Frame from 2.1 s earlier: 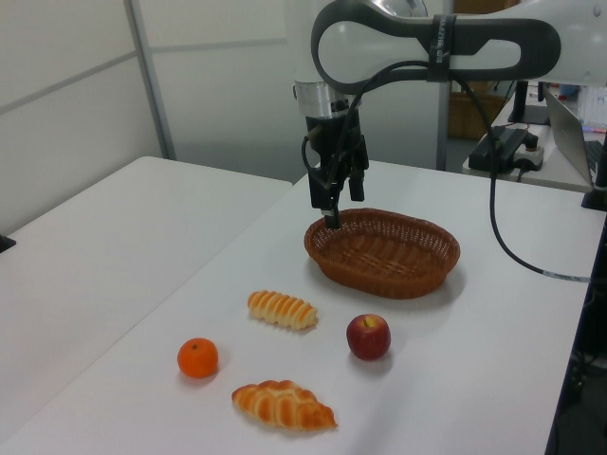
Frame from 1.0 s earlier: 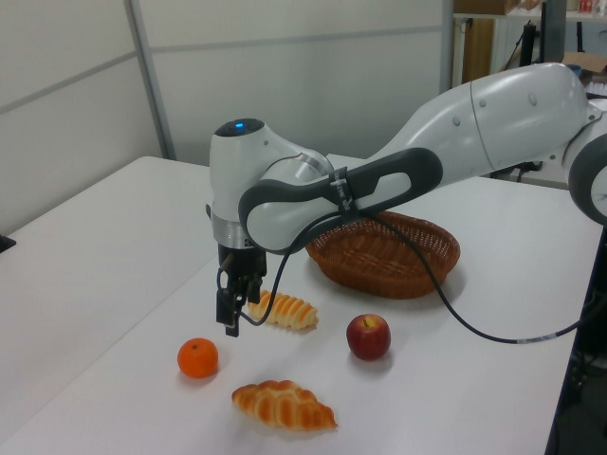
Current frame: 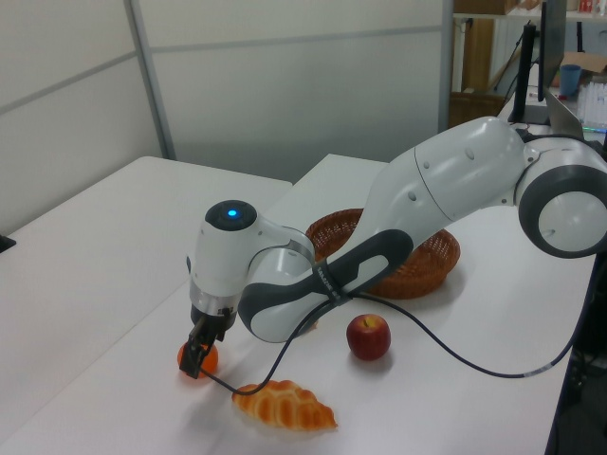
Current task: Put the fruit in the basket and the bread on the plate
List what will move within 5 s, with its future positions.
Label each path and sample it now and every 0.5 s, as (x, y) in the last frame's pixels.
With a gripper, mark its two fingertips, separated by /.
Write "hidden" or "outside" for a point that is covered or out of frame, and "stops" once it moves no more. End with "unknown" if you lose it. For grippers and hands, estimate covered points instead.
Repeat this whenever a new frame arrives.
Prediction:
orange: (198, 358) (196, 360) (193, 361) (217, 309) (265, 229) (344, 218) (372, 250) (370, 256) stops
small ridged bread roll: (283, 310) hidden hidden hidden (283, 310) (283, 310) (283, 310) (283, 310) (283, 310) (283, 310) (269, 310)
gripper: (218, 339)/(193, 374) (213, 347)/(189, 381) (203, 349)/(182, 377) (201, 304)/(173, 325) (281, 220)/(254, 239) (361, 205)/(337, 223) (383, 241)/(362, 260) (373, 232)/(350, 255) (318, 255)/(296, 280) (310, 295)/(289, 322) (307, 308)/(295, 321)

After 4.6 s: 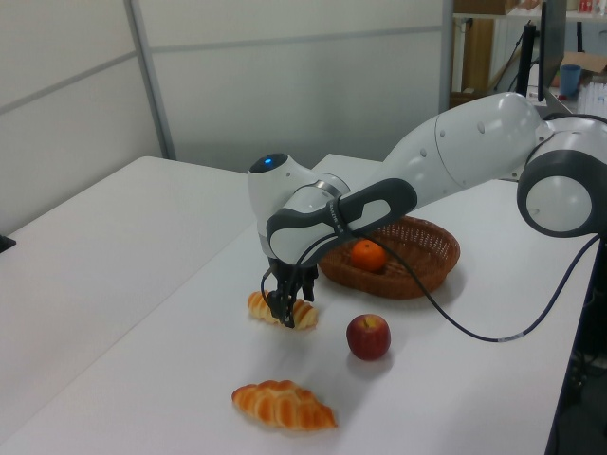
small ridged bread roll: (283, 310) (264, 309) (233, 331) (196, 400) hidden hidden hidden hidden hidden hidden hidden
gripper: (310, 300)/(291, 325) (303, 309)/(294, 320) (256, 322)/(245, 334) (223, 396)/(212, 415) outside outside (250, 391)/(225, 445) (327, 298)/(308, 340) (351, 312)/(341, 349) (363, 329)/(354, 366) (377, 310)/(367, 345)

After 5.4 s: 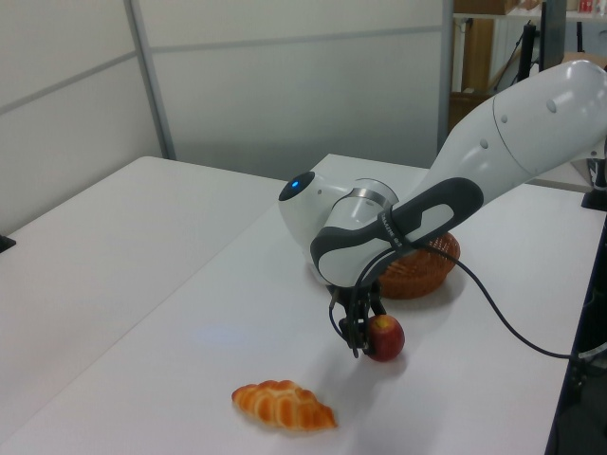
red apple: (382, 337) (382, 337) (391, 290) (401, 230) (407, 245) (400, 256) stops
large croissant: (284, 406) (284, 406) (284, 406) (284, 406) (284, 406) (284, 406) (284, 406) (284, 406) (284, 406) (285, 401) (269, 386)
gripper: (381, 316)/(371, 351) (386, 322)/(378, 355) (364, 264)/(350, 293) (407, 218)/(390, 240) (414, 232)/(396, 254) (385, 213)/(366, 235) (313, 294)/(296, 325) (310, 365)/(294, 404) (312, 384)/(300, 420) (309, 391)/(303, 404) (294, 373)/(292, 378)

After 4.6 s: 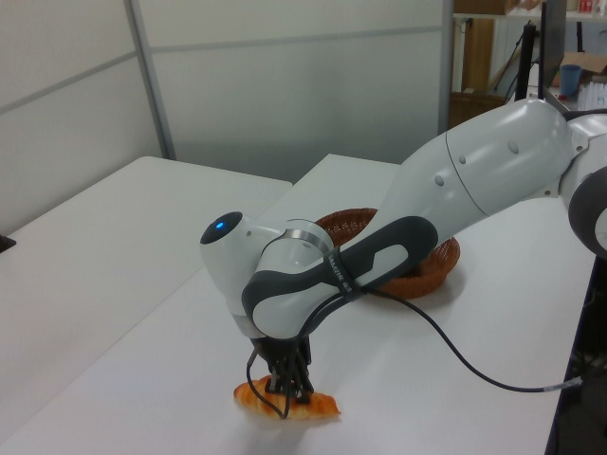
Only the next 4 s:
large croissant: (285, 399) (264, 382) (236, 437) hidden hidden hidden hidden hidden hidden
gripper: (308, 392)/(304, 401) (288, 369)/(285, 374) (254, 422)/(251, 429) outside outside (202, 398)/(186, 445) (311, 226)/(285, 261) (365, 190)/(337, 213) (372, 189)/(343, 212)

